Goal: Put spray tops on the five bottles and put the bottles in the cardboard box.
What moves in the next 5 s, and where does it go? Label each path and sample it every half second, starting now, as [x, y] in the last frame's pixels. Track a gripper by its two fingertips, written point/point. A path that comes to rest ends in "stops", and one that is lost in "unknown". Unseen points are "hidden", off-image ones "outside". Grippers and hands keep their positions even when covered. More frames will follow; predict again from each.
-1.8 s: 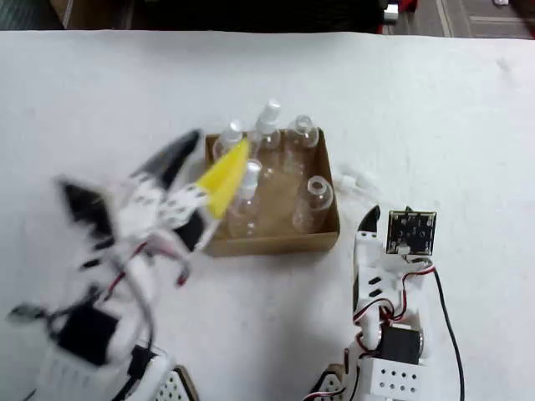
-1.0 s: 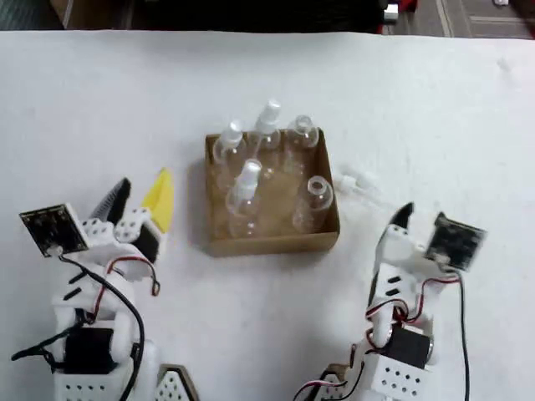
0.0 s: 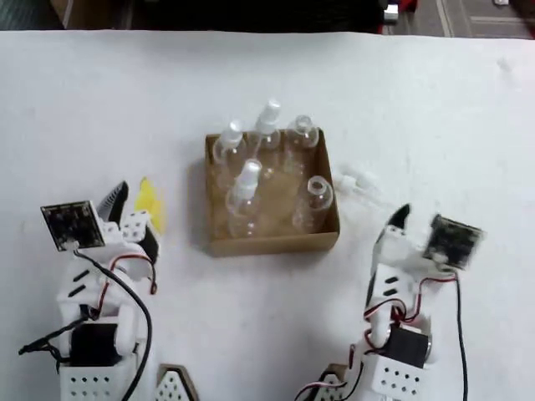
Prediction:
left gripper: [125, 181]/[145, 177] [130, 173]/[135, 173] [138, 172]/[144, 172] [146, 170]/[152, 171] [153, 170]/[158, 170] [156, 170]/[162, 170] stops
right gripper: [409, 204]/[438, 214] [418, 207]/[444, 220] [412, 206]/[432, 214] [407, 204]/[419, 208] [401, 203]/[410, 204] [395, 202]/[403, 203] [392, 201]/[399, 202] [393, 201]/[401, 202] [401, 203]/[410, 204] [396, 210]/[407, 211] [402, 211]/[415, 213]

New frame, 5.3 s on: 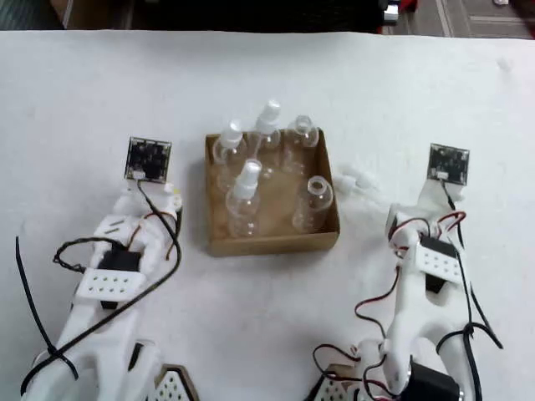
white spray top: [350, 185] [350, 185] [350, 185] [350, 185] [350, 185] [350, 185] [349, 188] [347, 192] [345, 197] stops
left gripper: [157, 170]/[163, 170] [156, 177]/[161, 177] [154, 184]/[160, 185] [153, 188]/[158, 189] stops
right gripper: [405, 216]/[419, 219] [407, 215]/[421, 219] [409, 214]/[423, 219] [401, 204]/[416, 207] [377, 181]/[393, 179] [357, 175]/[375, 170] [347, 182]/[365, 174] [347, 185]/[365, 176] [364, 183]/[382, 178] [374, 181]/[392, 180] [374, 181]/[392, 180]

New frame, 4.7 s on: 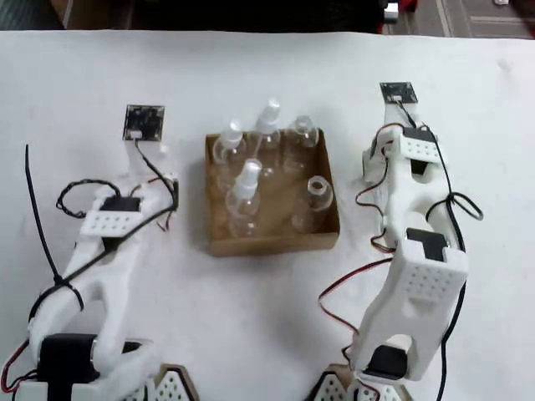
right gripper: [374, 181]/[392, 180] [374, 181]/[392, 180] [374, 181]/[392, 180] [374, 181]/[391, 180] [374, 179]/[390, 178] [372, 176]/[390, 174] [370, 172]/[390, 170] [371, 173]/[390, 171] [370, 178]/[388, 176] [379, 169]/[391, 169] [393, 128]/[406, 128]

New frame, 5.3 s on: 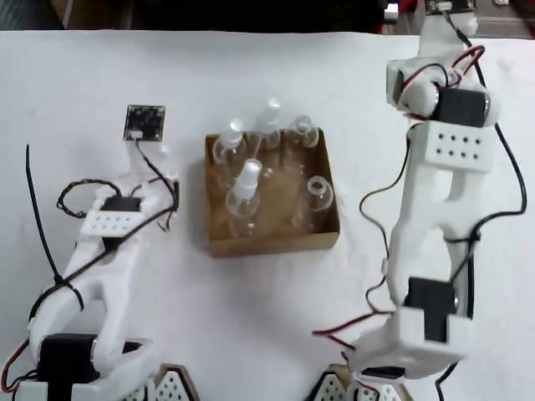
white spray top: hidden hidden hidden [354, 60] [319, 27] [311, 38] [303, 48] [297, 57] [303, 66] [315, 79] [316, 91]
left gripper: [151, 187]/[157, 188] [151, 187]/[157, 188] [151, 187]/[157, 188] [151, 187]/[157, 188] [150, 186]/[156, 187] [143, 184]/[149, 184] [135, 181]/[141, 181] [139, 168]/[145, 168] stops
right gripper: [402, 94]/[417, 94] [381, 83]/[399, 80] [349, 74]/[369, 70] [338, 33]/[366, 28] [303, 0]/[330, 0] [294, 13]/[321, 10] [286, 25]/[313, 19] [282, 33]/[305, 29] [290, 42]/[310, 38] [303, 55]/[323, 52] [306, 68]/[324, 66]

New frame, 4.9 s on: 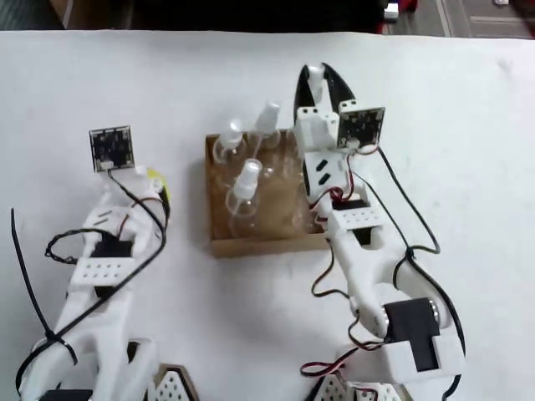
white spray top: [316, 89] [317, 104] [320, 117] [320, 118] [317, 121] [315, 125] [313, 126] stops
right gripper: [305, 65]/[324, 63] [308, 81]/[324, 79] [311, 96]/[328, 94] [311, 97]/[329, 95] [308, 101]/[334, 97] [306, 104]/[340, 100] [312, 100]/[351, 93] [343, 100]/[386, 95] [407, 135]/[451, 140] [383, 180]/[423, 179] [359, 220]/[396, 212]

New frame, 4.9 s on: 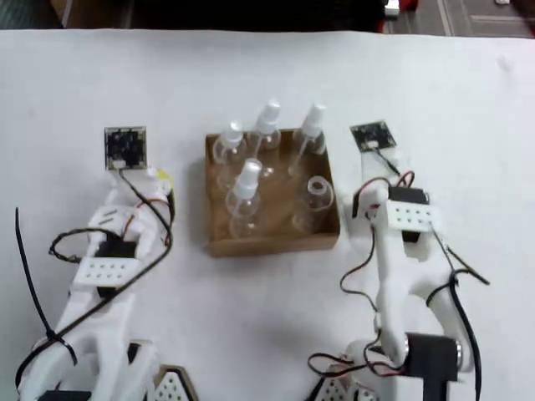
white spray top: [344, 199] [344, 199] [347, 199] [395, 188] [398, 189] hidden hidden hidden hidden hidden hidden
right gripper: [361, 216]/[399, 208] [349, 235]/[384, 226] [355, 233]/[390, 227] [413, 237]/[446, 231] [401, 236]/[433, 222] [378, 180]/[406, 164] [382, 184]/[408, 172] [385, 180]/[404, 171] [385, 176]/[401, 168] [384, 172]/[399, 165] [384, 168]/[396, 162]

